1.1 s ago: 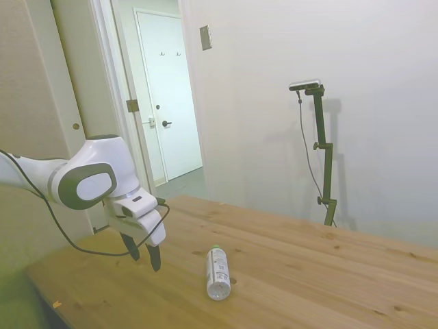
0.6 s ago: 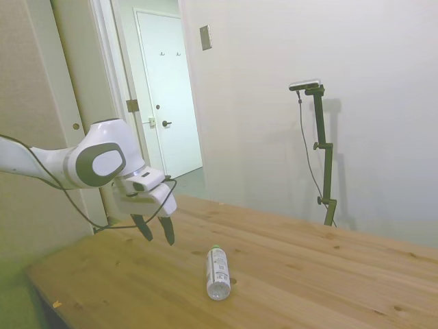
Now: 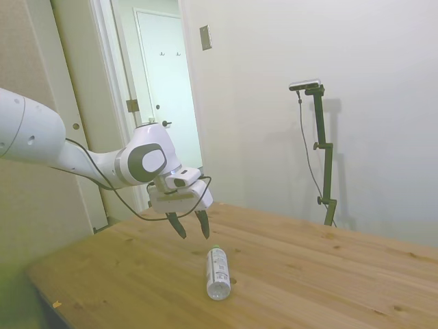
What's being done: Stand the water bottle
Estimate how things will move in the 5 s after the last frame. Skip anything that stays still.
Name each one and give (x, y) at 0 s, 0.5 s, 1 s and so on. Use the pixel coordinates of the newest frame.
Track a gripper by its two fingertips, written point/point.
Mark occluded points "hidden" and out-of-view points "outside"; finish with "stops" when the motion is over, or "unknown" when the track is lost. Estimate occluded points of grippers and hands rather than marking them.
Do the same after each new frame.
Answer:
plastic water bottle with green cap: (218, 273) (218, 273) (218, 273) (218, 273) (218, 273) (218, 272) (215, 261) (219, 235) (228, 219) (222, 213) (219, 210)
gripper: (207, 235)/(186, 236) (219, 237)/(197, 239) (228, 244)/(205, 249) (232, 249)/(209, 253) (229, 251)/(211, 254) (223, 253)/(215, 254) (229, 241)/(223, 242) (232, 206)/(227, 206) (228, 186)/(224, 186) (221, 187)/(217, 186) (218, 187)/(214, 186)

